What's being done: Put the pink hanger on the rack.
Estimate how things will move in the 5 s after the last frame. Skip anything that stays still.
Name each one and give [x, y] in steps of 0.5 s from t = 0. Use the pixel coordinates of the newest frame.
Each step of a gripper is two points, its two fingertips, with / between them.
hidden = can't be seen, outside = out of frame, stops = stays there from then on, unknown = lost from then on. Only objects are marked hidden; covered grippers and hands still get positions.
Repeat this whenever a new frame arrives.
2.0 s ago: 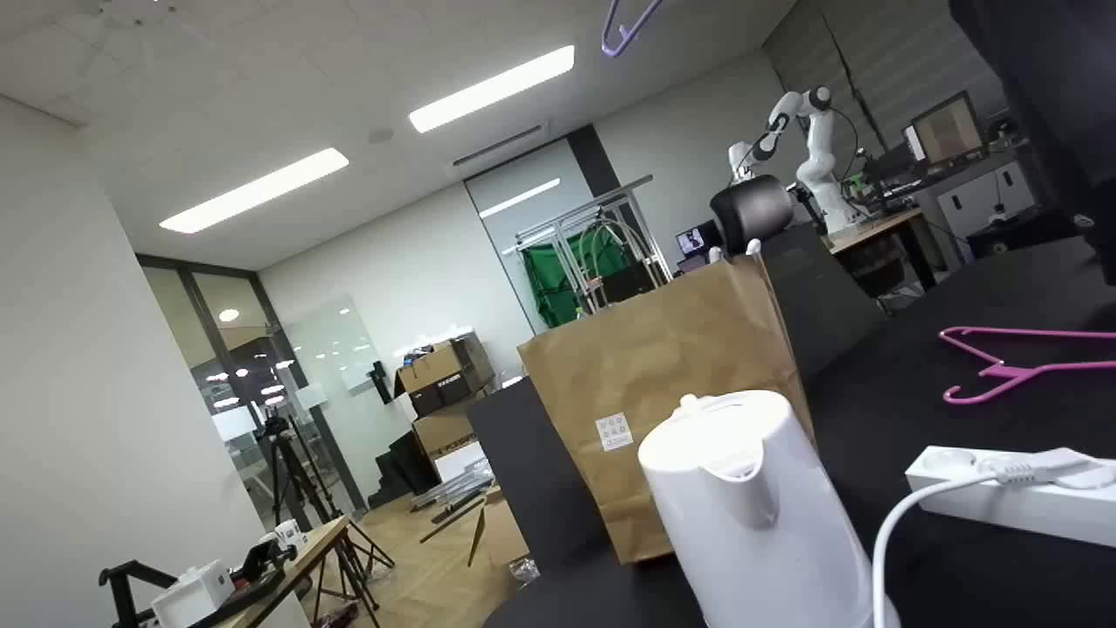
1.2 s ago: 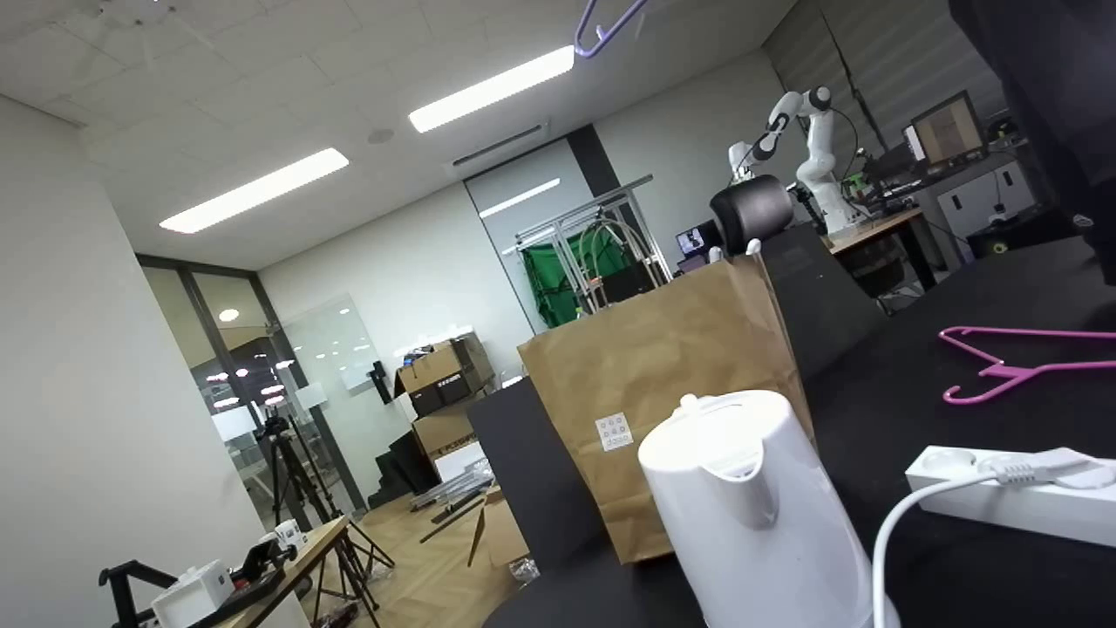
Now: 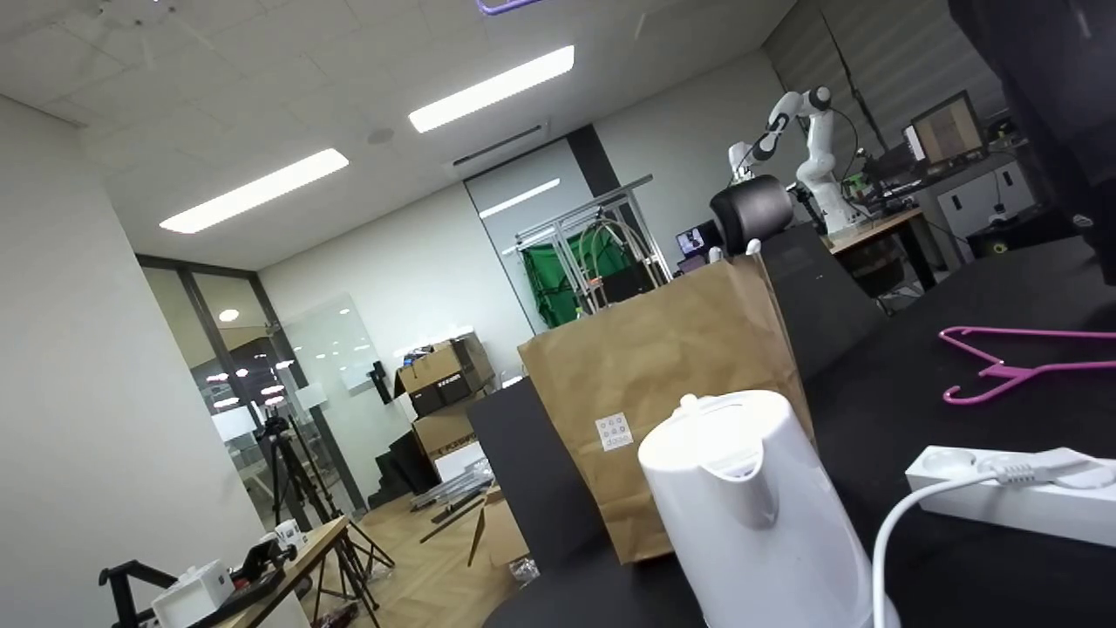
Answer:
black robot gripper: outside [1043, 220]/[1095, 216] [1040, 218]/[1092, 215] [1049, 237]/[1103, 235] [1072, 297]/[1113, 296] [1071, 342]/[1105, 346] [1058, 360]/[1084, 370] [1053, 367]/[1075, 380] [1061, 370]/[1072, 379] [1067, 370]/[1074, 377] [1050, 356]/[1058, 361]

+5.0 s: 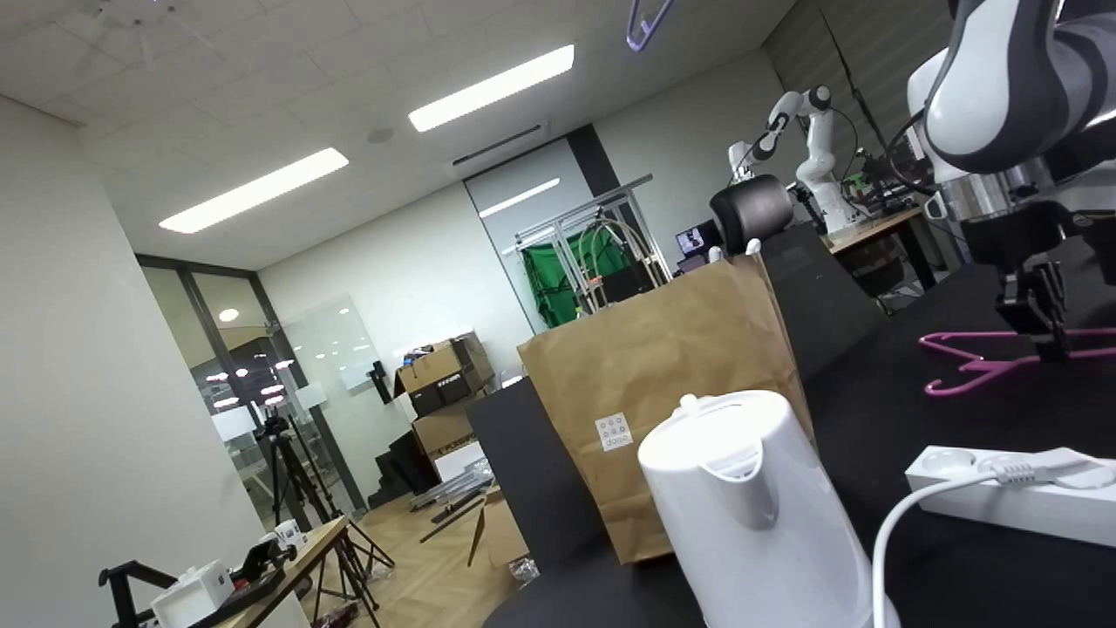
pink hanger: [1031, 352] [1021, 305] [1044, 268] [1069, 231] [1075, 226] [1079, 223] [1092, 209] [1105, 190] [1092, 108] [1064, 74] [1064, 77]
black robot gripper: [1050, 356]/[1058, 361] [1033, 302]/[1045, 304] [1057, 256]/[1068, 254] [1083, 211]/[1093, 206] [1093, 204]/[1103, 199] [1101, 201]/[1112, 196] outside outside outside outside outside

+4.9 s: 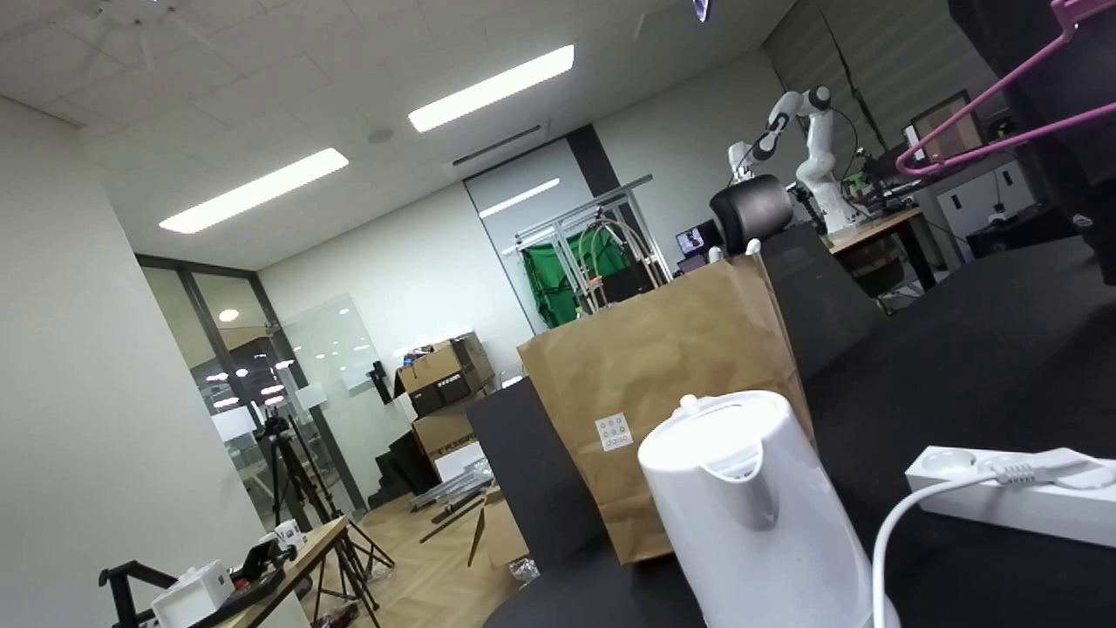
pink hanger: [1064, 77] [1064, 77] [1029, 54] [993, 29] [922, 13] [854, 5] hidden hidden hidden hidden hidden

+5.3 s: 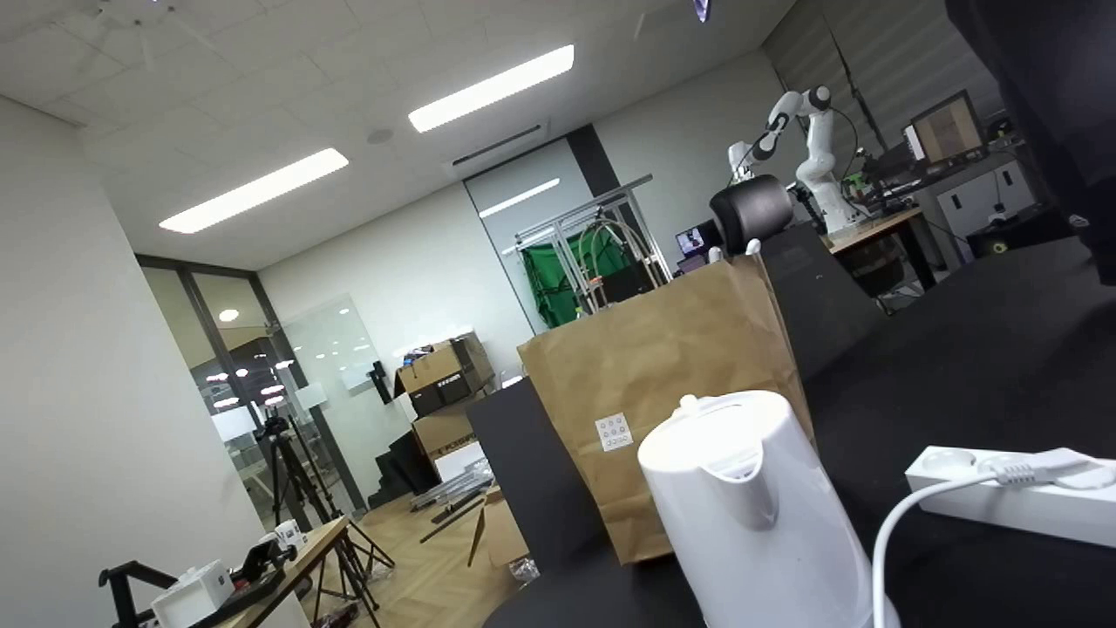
pink hanger: hidden hidden hidden hidden hidden hidden hidden [734, 0] [761, 2] [798, 3] hidden

